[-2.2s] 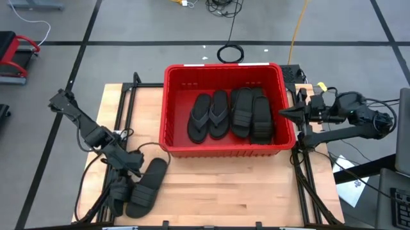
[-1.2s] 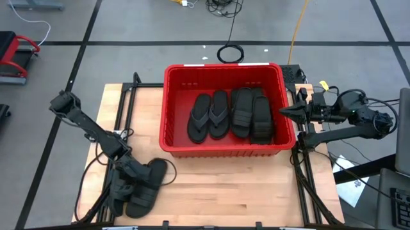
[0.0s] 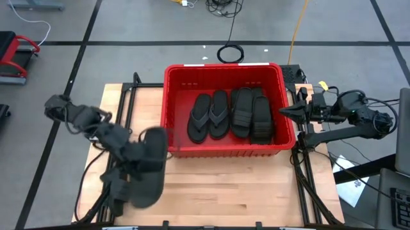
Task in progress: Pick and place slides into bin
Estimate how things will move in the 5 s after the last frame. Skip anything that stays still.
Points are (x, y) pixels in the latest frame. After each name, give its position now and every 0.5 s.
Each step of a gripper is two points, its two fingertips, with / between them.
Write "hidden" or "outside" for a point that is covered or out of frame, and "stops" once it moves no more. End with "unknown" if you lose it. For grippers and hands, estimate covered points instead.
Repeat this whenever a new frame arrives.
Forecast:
black slide sandal: (150, 167) (180, 136) (211, 104) (219, 104) (222, 111) stops
robot's left gripper: (140, 182)/(140, 182) (174, 137)/(174, 137) (209, 107)/(209, 107) (220, 110)/(220, 110) (220, 118)/(220, 118) (218, 115)/(218, 115) (222, 117)/(222, 117) (222, 116)/(222, 117) (222, 112)/(221, 117) (222, 112)/(221, 119) (223, 101)/(221, 110)

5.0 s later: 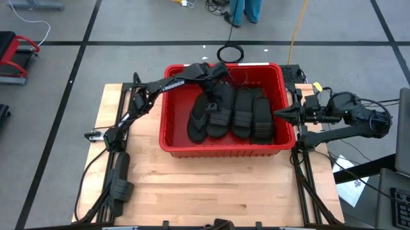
robot's left gripper: (223, 101)/(221, 110) (207, 104)/(205, 108) (204, 119)/(204, 119) (212, 125)/(212, 125) (202, 126)/(202, 126) (201, 110)/(201, 110) (182, 140)/(182, 140) (148, 170)/(148, 170) (128, 174)/(129, 175) (125, 174)/(123, 184) (124, 179)/(122, 191)
robot's right gripper: (274, 114)/(274, 114) (274, 113)/(274, 113) (274, 113)/(274, 113) (274, 113)/(274, 113) (273, 114)/(273, 114) (273, 115)/(273, 115) (274, 122)/(274, 122) (275, 120)/(275, 120) (275, 111)/(275, 111) (274, 114)/(274, 114) (273, 117)/(273, 117)

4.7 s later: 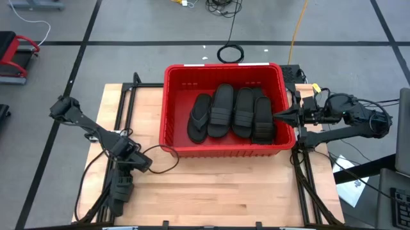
black slide sandal: (120, 185) (120, 185) (121, 186) (124, 175) (131, 145) (139, 107) (175, 93) (189, 98) (191, 105) (194, 109) (198, 109)
robot's left gripper: (127, 171)/(125, 184) (123, 182)/(122, 193) (124, 187)/(123, 192) (126, 191)/(126, 191) (130, 161)/(130, 161) (144, 126)/(144, 126) (182, 99)/(182, 99) (186, 113)/(186, 113) (190, 114)/(190, 114) (190, 119)/(190, 119) (192, 120)/(192, 120)

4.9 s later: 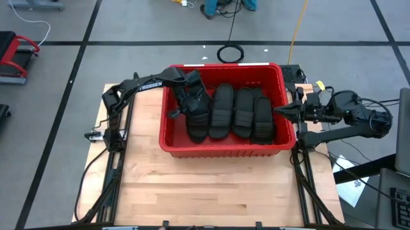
robot's left gripper: (192, 120)/(192, 120) (197, 117)/(196, 117) (199, 111)/(196, 114) (198, 105)/(193, 113) (196, 104)/(192, 111) (183, 104)/(183, 105) (183, 112)/(183, 112) (190, 111)/(190, 111) (187, 109)/(187, 109) (198, 100)/(198, 100) (207, 116)/(207, 116)
robot's right gripper: (274, 110)/(274, 110) (274, 109)/(274, 109) (274, 109)/(274, 109) (274, 109)/(274, 109) (274, 111)/(274, 111) (273, 111)/(273, 111) (273, 111)/(273, 111) (273, 111)/(273, 111) (273, 111)/(273, 111) (273, 112)/(273, 112) (266, 123)/(266, 123)

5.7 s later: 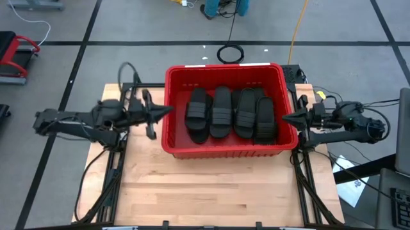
robot's left gripper: (175, 110)/(175, 110) (155, 112)/(155, 112) (150, 112)/(150, 112) (151, 114)/(151, 114) (153, 122)/(153, 122) stops

